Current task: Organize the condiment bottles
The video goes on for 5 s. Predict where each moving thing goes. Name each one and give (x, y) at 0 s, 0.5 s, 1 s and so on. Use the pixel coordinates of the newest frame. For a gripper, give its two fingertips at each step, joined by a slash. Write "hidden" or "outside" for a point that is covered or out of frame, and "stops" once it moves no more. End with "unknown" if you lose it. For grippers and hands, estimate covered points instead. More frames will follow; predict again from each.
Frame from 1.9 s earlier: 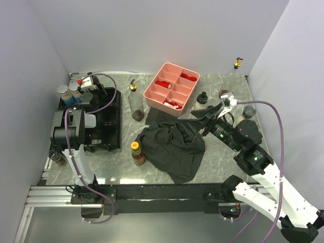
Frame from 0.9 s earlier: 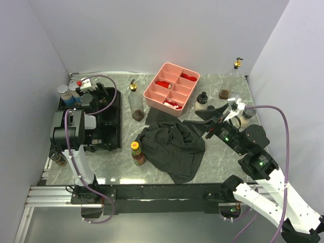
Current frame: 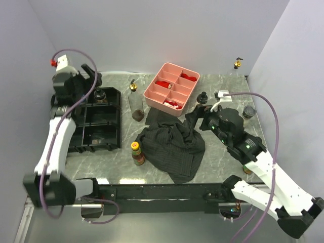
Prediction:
yellow-capped sauce bottle: (138, 154) (138, 154) (138, 154) (138, 154) (138, 154) (138, 154) (138, 154) (136, 153) (115, 133) (85, 112) (71, 105)
robot's left gripper: (85, 81)/(100, 74) (97, 105)/(112, 102) (97, 113)/(114, 110) (105, 125)/(121, 125) (131, 138)/(148, 144) (130, 140)/(148, 144) (131, 145)/(146, 148) (134, 144)/(141, 145) (119, 119)/(126, 118) (63, 103)/(70, 100) (62, 99)/(68, 96)
robot's right gripper: (186, 114)/(204, 113) (198, 99)/(216, 103) (194, 100)/(210, 101) (183, 113)/(199, 111) (186, 114)/(203, 112) (186, 114)/(202, 112) (186, 115)/(202, 113) (186, 114)/(202, 112) (186, 115)/(201, 112) (185, 118)/(200, 115) (184, 121)/(197, 117)

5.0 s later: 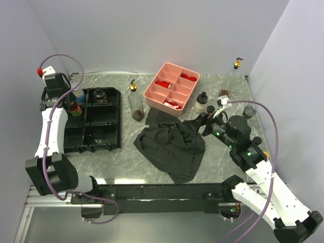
yellow-capped sauce bottle: (71, 104) (66, 109) (63, 111) stops
robot's left gripper: (62, 99)/(68, 95) (54, 105)/(59, 101) (51, 107)/(61, 100) (43, 95)/(58, 84) (45, 112)/(58, 97) (48, 142)/(56, 124) (49, 163)/(51, 144) (56, 164)/(56, 148) (54, 165)/(53, 151) (51, 163)/(50, 155) (44, 144)/(45, 135)

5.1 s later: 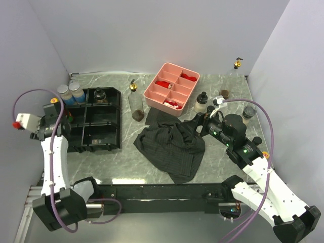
small black-capped spice jar: (209, 113) (209, 113) (209, 113) (209, 113) (209, 113) hidden (209, 113) (209, 112) (200, 113) (168, 133) (145, 160)
robot's left gripper: (47, 137)/(49, 129) (55, 139)/(58, 131) (58, 143)/(62, 132) (48, 137)/(54, 118) (68, 114)/(82, 102) (108, 118)/(123, 118) (100, 118)/(116, 117) (96, 118)/(112, 116) (88, 118)/(105, 115) (79, 119)/(97, 114) (76, 121)/(94, 114)
robot's right gripper: (181, 123)/(194, 119) (181, 123)/(194, 119) (182, 122)/(195, 118) (182, 123)/(195, 119) (184, 122)/(198, 121) (199, 107)/(215, 110) (204, 107)/(219, 110) (207, 110)/(215, 111) (202, 104)/(210, 105) (165, 132)/(173, 128) (139, 163)/(146, 157)

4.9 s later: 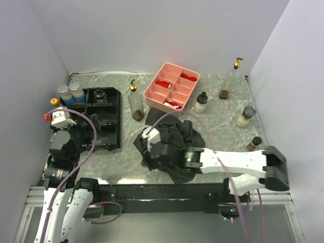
small black-capped spice jar: (145, 160) hidden hidden (133, 165) (133, 165) (133, 165) hidden hidden hidden (69, 131) (69, 134)
robot's left gripper: (77, 120)/(94, 114) (74, 122)/(92, 115) (81, 127)/(98, 118) (102, 132)/(119, 126) (122, 148)/(139, 146) (124, 159)/(139, 158) (128, 162)/(136, 161) (109, 124)/(117, 121) (72, 128)/(78, 122) (64, 132)/(69, 125) (63, 137)/(68, 129)
robot's right gripper: (143, 160)/(150, 154) (130, 166)/(138, 160) (126, 166)/(141, 154) (143, 155)/(160, 144) (159, 147)/(176, 139) (162, 147)/(179, 139) (162, 147)/(178, 140) (162, 148)/(179, 140) (163, 150)/(180, 142) (164, 151)/(180, 142) (162, 152)/(178, 144)

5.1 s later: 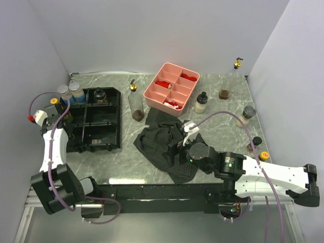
yellow-capped sauce bottle: (256, 163) (256, 163) (256, 163) (256, 163) (256, 163) (256, 163) (256, 163) (256, 163) (255, 161) (250, 153) (231, 140)
robot's left gripper: (64, 137)/(68, 130) (66, 138)/(70, 132) (64, 139)/(71, 129) (59, 131)/(69, 115) (71, 119)/(84, 107) (103, 124)/(116, 119) (105, 125)/(119, 121) (107, 126)/(121, 123) (107, 127)/(122, 123) (107, 126)/(122, 123) (101, 124)/(116, 121)
robot's right gripper: (162, 152)/(178, 144) (163, 151)/(179, 143) (163, 152)/(178, 144) (163, 151)/(179, 144) (168, 143)/(187, 141) (210, 118)/(227, 129) (271, 134)/(279, 155) (271, 141)/(278, 161) (265, 143)/(271, 161) (263, 143)/(266, 150) (241, 126)/(247, 131)

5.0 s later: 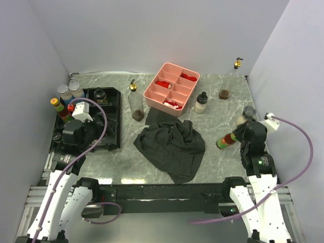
yellow-capped sauce bottle: (230, 139) (183, 147) (145, 157) (138, 159) (133, 159) (133, 159) (133, 159) (133, 159) (133, 159) (129, 153) (124, 148)
robot's left gripper: (100, 124)/(116, 120) (91, 124)/(107, 119) (87, 126)/(103, 119) (85, 127)/(101, 119) (85, 127)/(101, 119) (93, 128)/(108, 121) (96, 127)/(113, 120) (113, 137)/(130, 133) (123, 151)/(139, 150) (125, 151)/(132, 150) (116, 138)/(123, 137)
robot's right gripper: (239, 124)/(244, 129) (180, 131)/(187, 130) (135, 147)/(140, 142) (127, 153)/(132, 148) (119, 152)/(133, 140) (143, 139)/(160, 128) (176, 139)/(193, 132) (187, 137)/(204, 131) (185, 139)/(203, 132) stops

